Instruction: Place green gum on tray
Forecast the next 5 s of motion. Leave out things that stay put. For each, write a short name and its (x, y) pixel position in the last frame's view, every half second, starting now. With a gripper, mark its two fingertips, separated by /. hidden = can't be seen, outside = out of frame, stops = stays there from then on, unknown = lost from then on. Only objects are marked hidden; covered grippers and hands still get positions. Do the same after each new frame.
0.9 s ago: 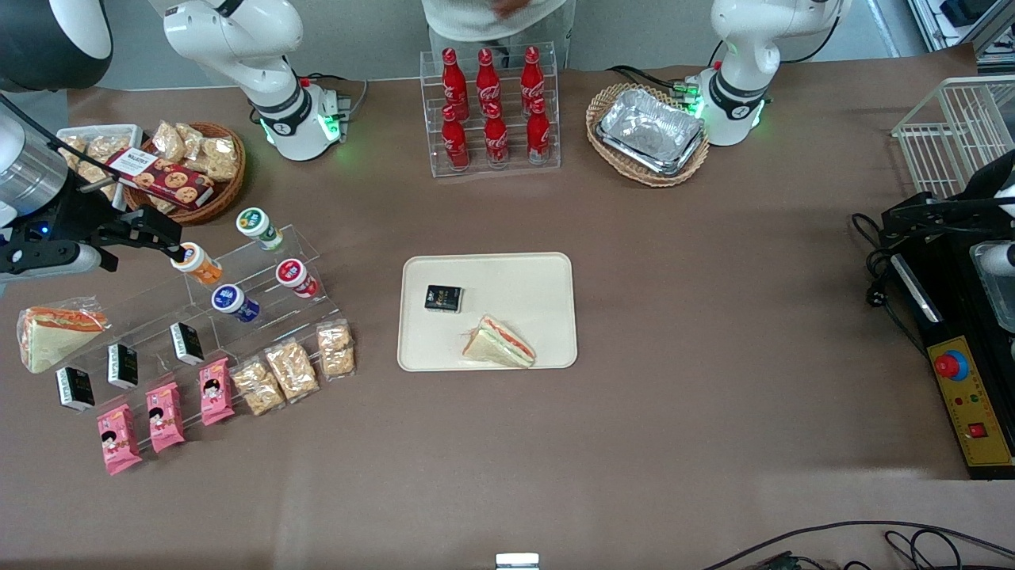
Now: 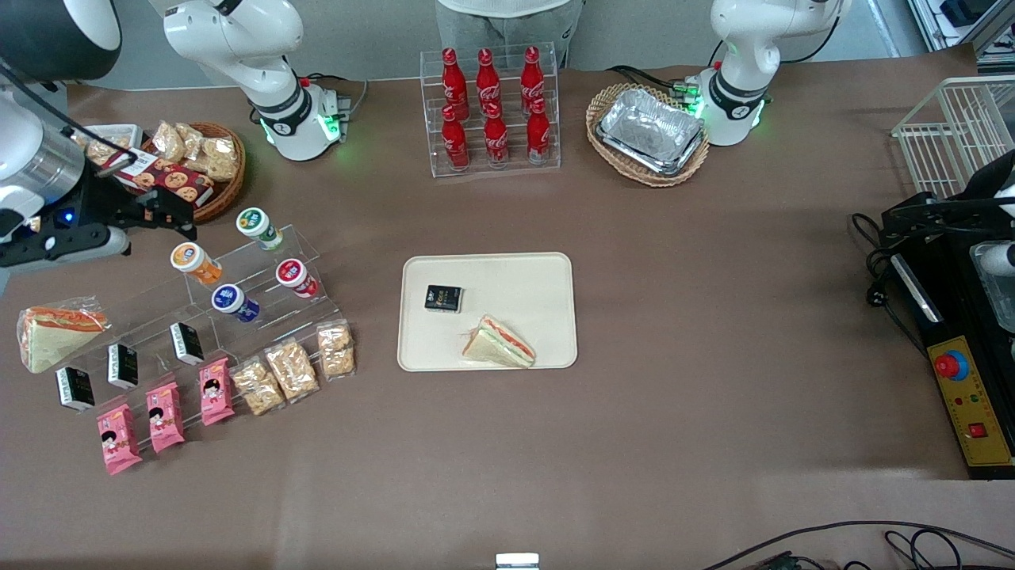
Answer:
green gum bottle: (259, 228) (259, 228) (259, 228) (259, 228) (259, 228) (259, 228) (258, 228) (254, 230) (244, 229) (220, 220) (241, 221)
gripper: (134, 249)/(194, 235) (142, 189)/(201, 176) (174, 187)/(228, 174) (204, 215)/(253, 203) (221, 231)/(267, 218) (226, 239)/(271, 226) (227, 239)/(270, 226) (239, 238)/(266, 230) (231, 237)/(259, 229) (199, 225)/(230, 217) (204, 227)/(236, 222)

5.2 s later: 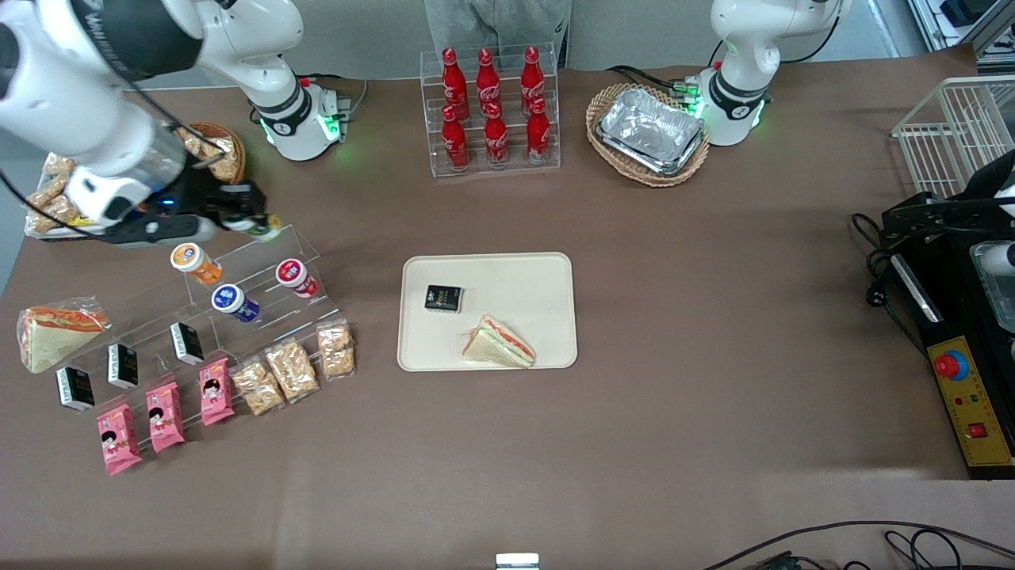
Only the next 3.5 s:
green gum bottle: (257, 223) (371, 224) (415, 248) (425, 260) stops
gripper: (235, 225)/(267, 221) (353, 220)/(383, 222) (401, 244)/(429, 249) (411, 258)/(436, 263) (415, 269)/(439, 274) (410, 267)/(444, 275) (406, 270)/(444, 278) (392, 254)/(435, 262)

